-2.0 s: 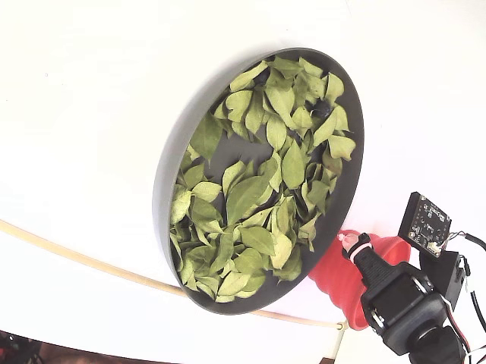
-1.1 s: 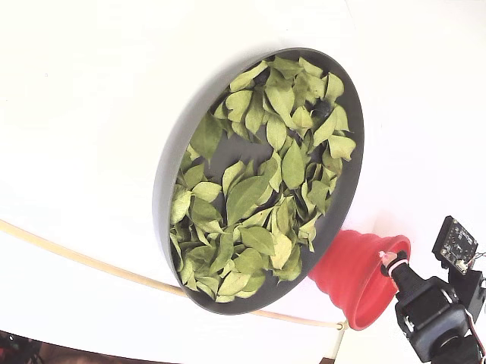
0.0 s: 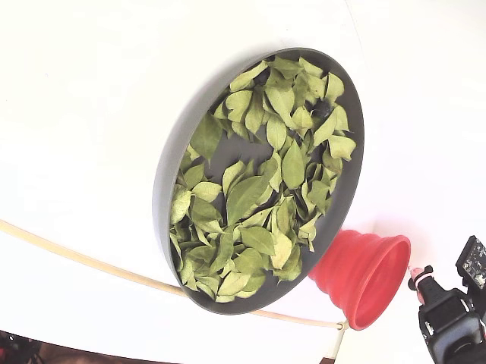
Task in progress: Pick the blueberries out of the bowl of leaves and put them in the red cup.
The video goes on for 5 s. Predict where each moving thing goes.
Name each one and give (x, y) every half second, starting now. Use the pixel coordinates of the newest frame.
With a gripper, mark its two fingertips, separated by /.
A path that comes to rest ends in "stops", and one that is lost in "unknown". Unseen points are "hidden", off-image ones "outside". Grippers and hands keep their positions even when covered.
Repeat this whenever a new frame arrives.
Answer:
gripper: (416, 280)/(415, 277) (416, 291)/(415, 288) (408, 295)/(406, 290) (412, 293)/(409, 285) (409, 271)/(406, 263) (406, 250)/(403, 241) (386, 237)/(383, 228) (386, 217)/(383, 208) (362, 206)/(358, 198) (353, 193)/(349, 184) (349, 179)/(345, 170)

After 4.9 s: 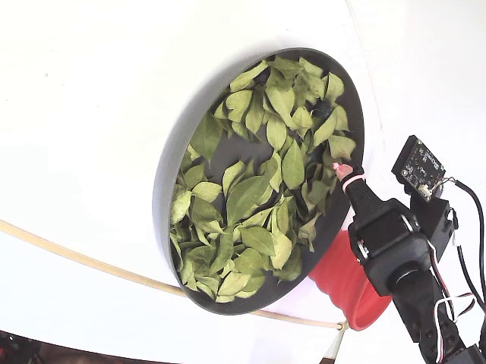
gripper: (350, 181)/(345, 172) (346, 167)/(342, 158) (344, 154)/(339, 145) (341, 145)/(336, 136) (342, 133)/(338, 123) (339, 126)/(334, 114) (334, 122)/(329, 110) (331, 120)/(325, 108) (325, 121)/(319, 109) (326, 119)/(321, 110) (328, 121)/(325, 116)

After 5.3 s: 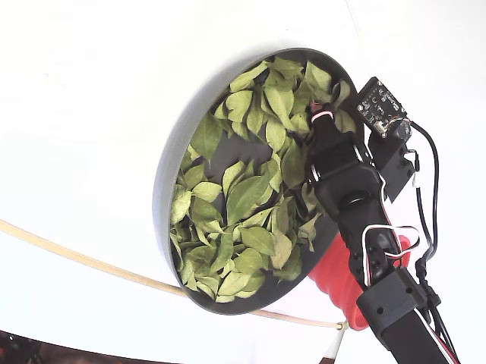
gripper: (327, 122)/(325, 118) (322, 126)/(321, 123) (326, 125)/(325, 123) (335, 126)/(334, 124) (328, 139)/(327, 137) (342, 143)/(341, 141) (344, 162)/(343, 161) (357, 172)/(356, 170) (358, 191)/(357, 189) (362, 208)/(361, 207) (373, 227)/(373, 225)

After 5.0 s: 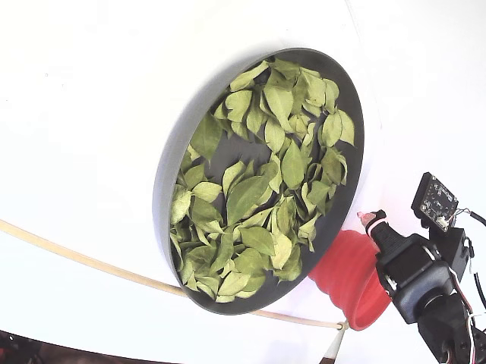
gripper: (373, 227)/(373, 225) (385, 249)/(384, 248) (394, 269)/(394, 267) (390, 289)/(390, 287) (393, 305)/(392, 303) (406, 307)/(406, 305) (403, 299)/(402, 297) (401, 298)/(399, 291) (401, 298)/(399, 291) (401, 303)/(399, 296) (398, 301)/(396, 295)

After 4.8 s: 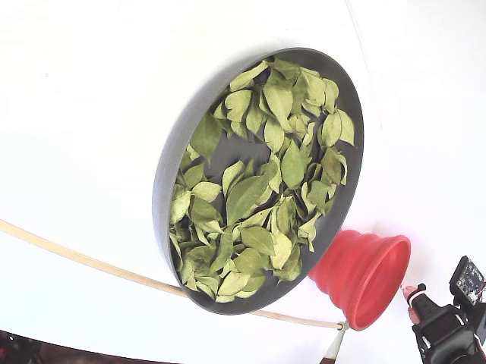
gripper: (408, 301)/(406, 294) (405, 301)/(402, 294) (393, 304)/(390, 298) (384, 300)/(380, 294) (367, 297)/(363, 292) (346, 297)/(340, 292) (324, 297)/(318, 293) (313, 294)/(306, 291) (296, 294)/(289, 291) (297, 280)/(291, 277) (294, 275)/(287, 273)

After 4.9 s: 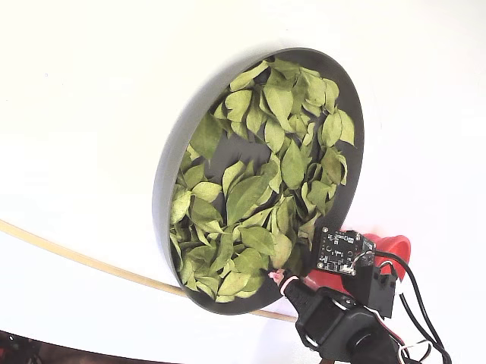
gripper: (294, 276)/(287, 273) (291, 273)/(284, 270) (291, 266)/(284, 263) (293, 260)/(285, 256) (293, 252)/(284, 247) (292, 251)/(284, 246) (286, 249)/(279, 244) (277, 257)/(271, 254) (275, 258)/(272, 257) (278, 256)/(277, 255) (289, 254)/(288, 253)

